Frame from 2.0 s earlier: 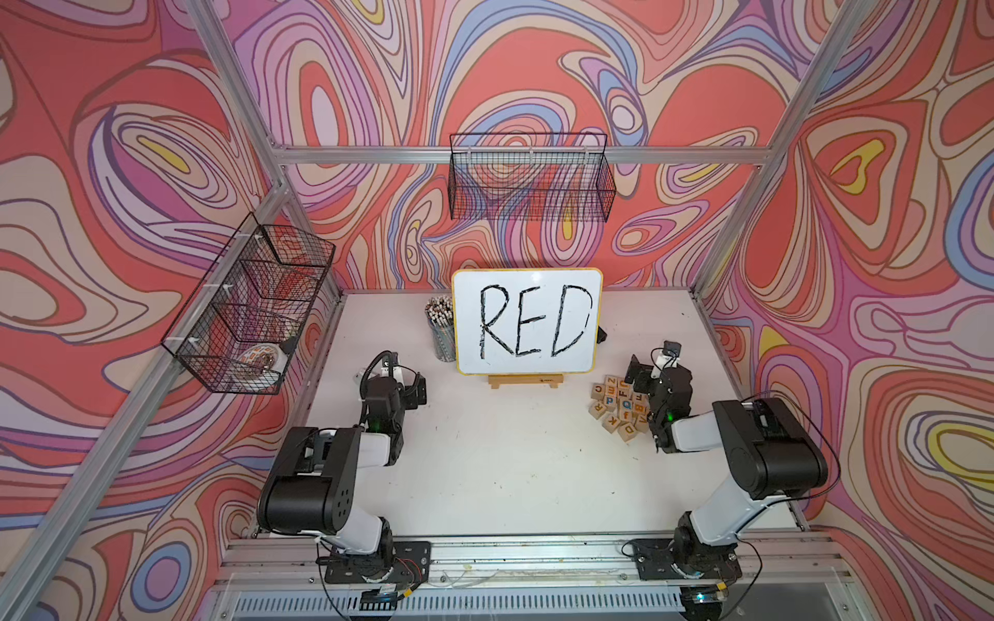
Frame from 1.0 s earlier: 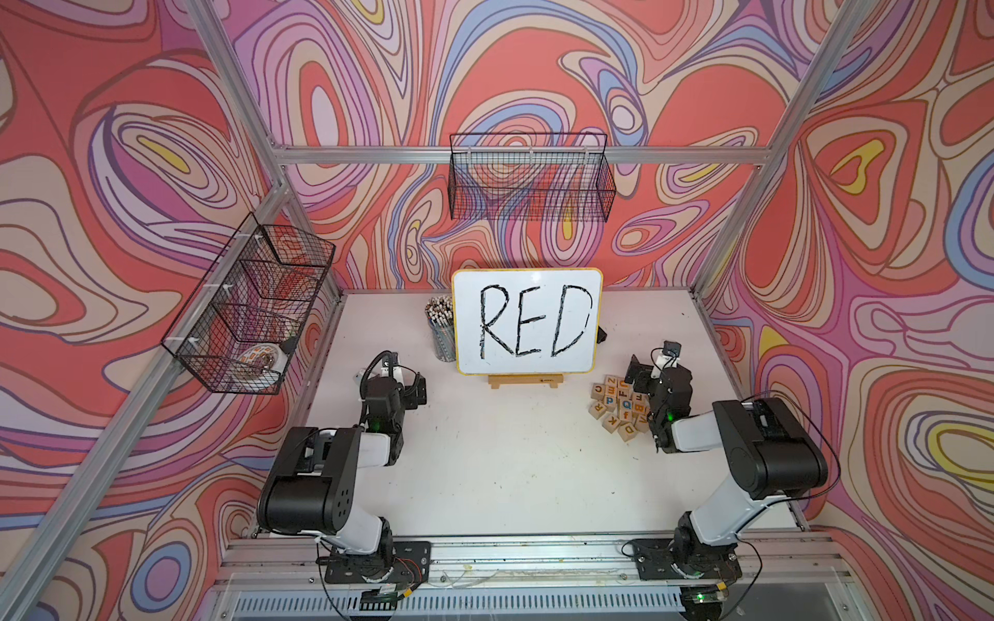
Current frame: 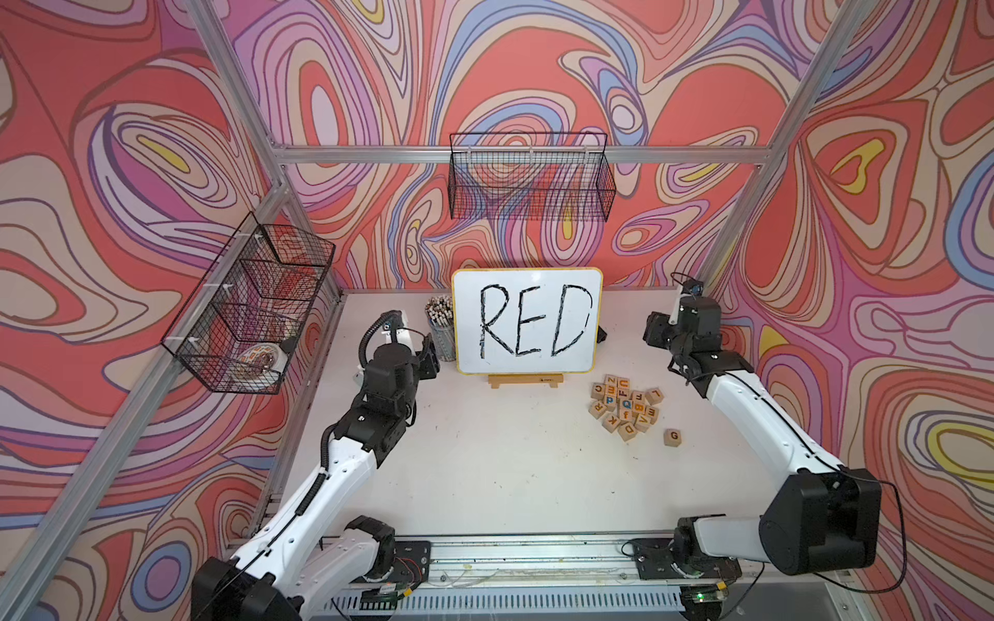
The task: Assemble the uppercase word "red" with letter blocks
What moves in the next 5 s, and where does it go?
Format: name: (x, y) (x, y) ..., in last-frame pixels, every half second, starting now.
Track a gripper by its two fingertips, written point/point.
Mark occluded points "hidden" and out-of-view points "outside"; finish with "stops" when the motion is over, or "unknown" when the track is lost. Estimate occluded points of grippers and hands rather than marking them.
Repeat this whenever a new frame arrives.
left gripper: (419, 377)/(435, 374) (432, 406)/(444, 400) (439, 420)/(452, 410) stops
right gripper: (646, 340)/(660, 346) (645, 384)/(659, 391) (644, 393)/(658, 401) (648, 395)/(661, 403) (651, 399)/(663, 407) (653, 405)/(665, 413) (641, 406)/(654, 413) (618, 404)/(631, 411) (595, 402)/(609, 408) stops

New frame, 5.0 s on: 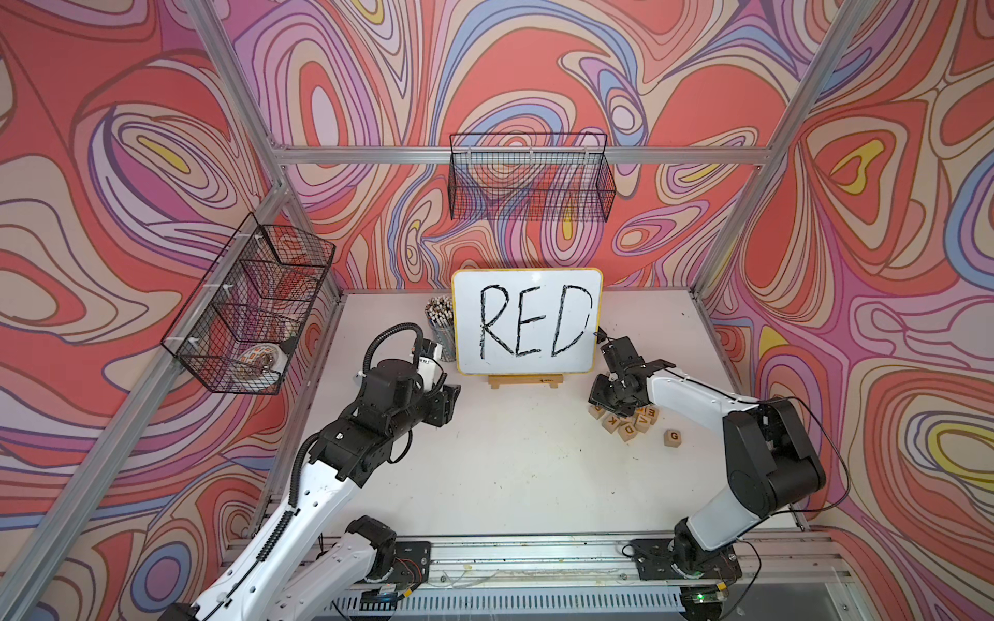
wooden letter R block: (596, 408) (596, 408) (596, 408) (596, 409) (595, 410) hidden hidden hidden hidden (488, 427) (488, 427)
left gripper: (440, 424)/(452, 413) (438, 425)/(450, 414) (436, 426)/(449, 415) (435, 427)/(447, 415) (434, 428)/(446, 415) (425, 434)/(438, 423) (416, 451)/(430, 441) (421, 460)/(435, 448) (431, 464)/(445, 452) stops
right gripper: (592, 402)/(606, 410) (590, 405)/(605, 412) (589, 407)/(604, 413) (589, 407)/(602, 413) (577, 407)/(590, 412) (527, 412)/(540, 408) (499, 420)/(510, 417) (484, 420)/(495, 427) (481, 425)/(494, 430) (481, 423)/(496, 428) (482, 424)/(499, 420)

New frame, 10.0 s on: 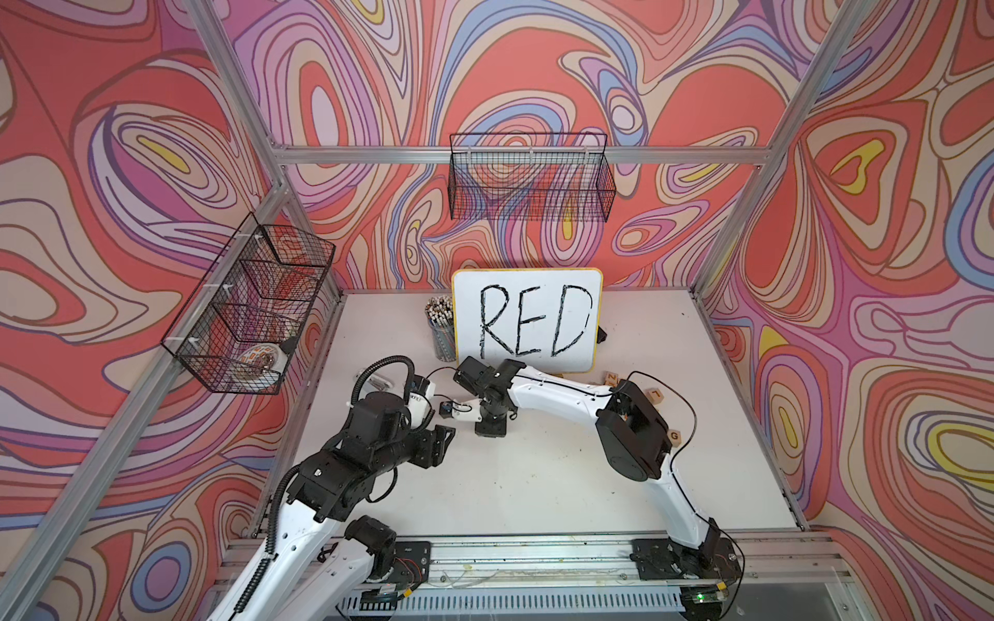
left gripper: (432, 464)/(446, 452) (432, 464)/(446, 452) (435, 460)/(447, 447) (462, 417)/(475, 404) (486, 428)/(500, 412) stops
right gripper: (477, 430)/(497, 430) (486, 426)/(505, 429) (547, 402)/(561, 411) (618, 380)/(635, 384) (637, 402)/(653, 408) (638, 407)/(653, 415) (646, 406)/(660, 414) stops

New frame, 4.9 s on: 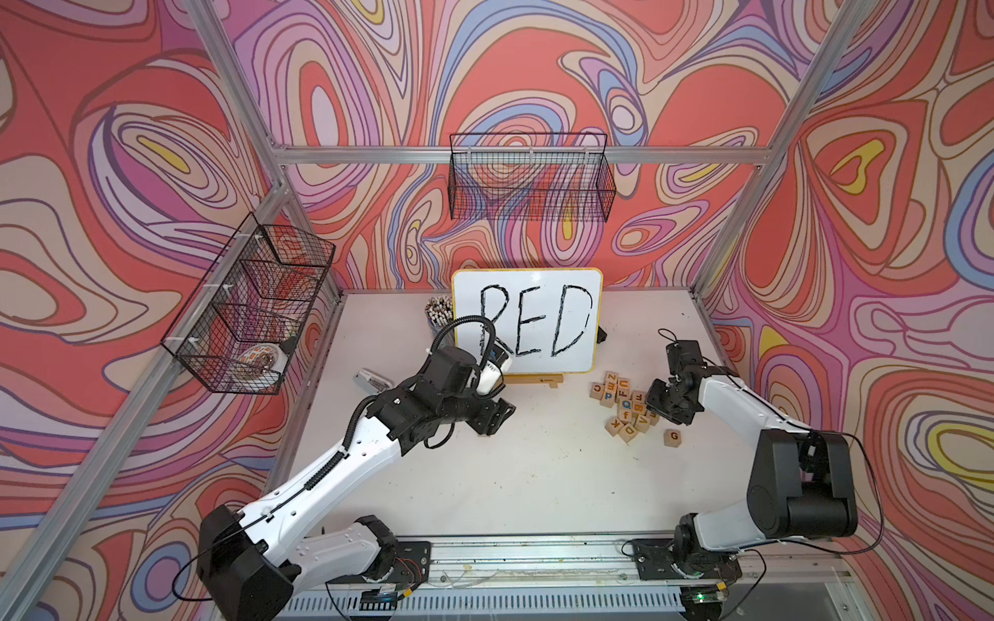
wooden letter E block: hidden hidden hidden (659, 408) (610, 414) hidden (531, 425) stops
left gripper: (491, 433)/(505, 418) (491, 433)/(505, 418) (491, 433)/(505, 418) (490, 433)/(504, 418) (486, 432)/(500, 416) (477, 425)/(491, 409) stops
right gripper: (649, 405)/(663, 413) (648, 409)/(661, 415) (648, 410)/(660, 416) (651, 406)/(663, 412) (604, 413)/(617, 413) (551, 423)/(562, 418) (525, 421)/(536, 428) (520, 422)/(533, 430) (518, 416)/(533, 424) (525, 412)/(541, 411) (520, 411)/(538, 415)

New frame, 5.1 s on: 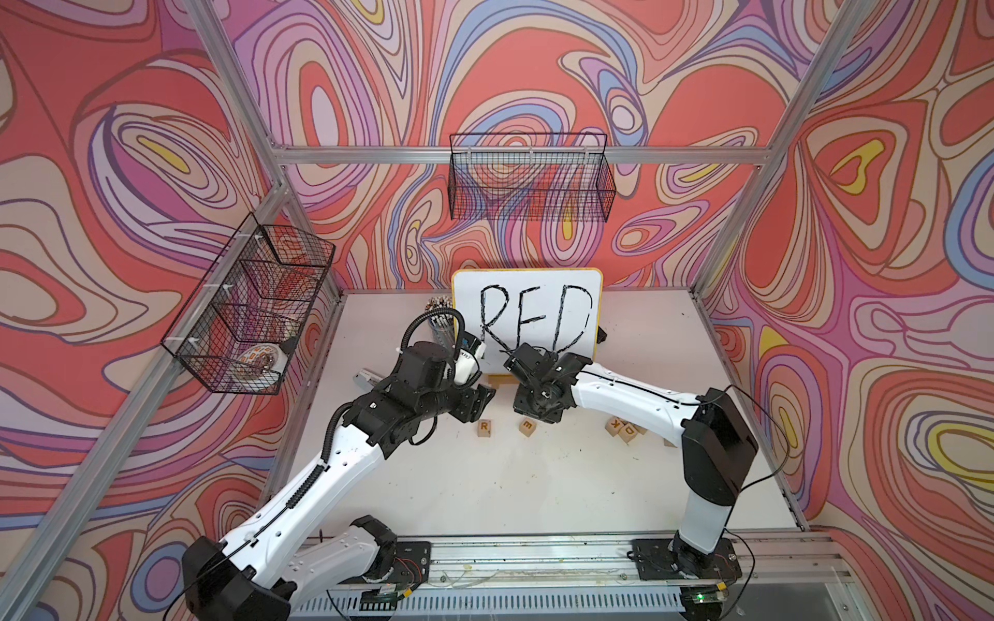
left gripper: (471, 421)/(485, 405) (471, 421)/(485, 405) (471, 421)/(485, 405) (471, 421)/(485, 405) (470, 421)/(484, 405) (468, 421)/(482, 405) (466, 421)/(480, 405) (464, 427)/(478, 411) (456, 447)/(472, 432) (455, 459)/(471, 443) (455, 463)/(471, 447)
right gripper: (517, 411)/(536, 418) (516, 418)/(534, 428) (517, 422)/(534, 432) (517, 426)/(533, 431) (517, 429)/(532, 430) stops

